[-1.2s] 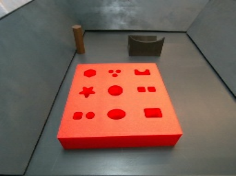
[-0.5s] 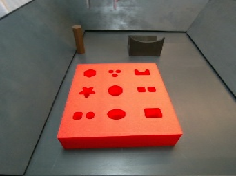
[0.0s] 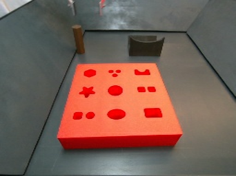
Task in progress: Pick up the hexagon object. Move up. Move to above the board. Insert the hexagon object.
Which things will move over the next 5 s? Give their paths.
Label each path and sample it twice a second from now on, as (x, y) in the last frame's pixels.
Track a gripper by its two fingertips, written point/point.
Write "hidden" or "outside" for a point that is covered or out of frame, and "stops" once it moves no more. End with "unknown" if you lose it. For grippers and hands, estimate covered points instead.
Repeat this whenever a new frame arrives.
brown hexagonal peg: (79, 39) (79, 39) (78, 39) (77, 39) (78, 38) (78, 35) (78, 26) (78, 13) (80, 3) hidden hidden
gripper: (102, 14)/(79, 15) (87, 27)/(65, 27) (88, 30)/(66, 31) (82, 34)/(72, 34) (82, 33)/(72, 33) (84, 31)/(74, 31) (83, 20)/(72, 20) (84, 4)/(73, 6) outside outside outside

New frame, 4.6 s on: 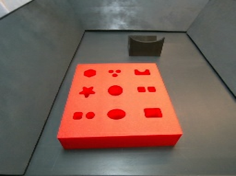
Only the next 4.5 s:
brown hexagonal peg: hidden hidden hidden hidden (104, 1) (85, 13) (80, 33) (84, 50) (87, 57) (90, 62)
gripper: outside outside outside outside outside outside (86, 27)/(69, 27) (94, 45)/(79, 46) (93, 48)/(78, 49) (100, 55)/(86, 56)

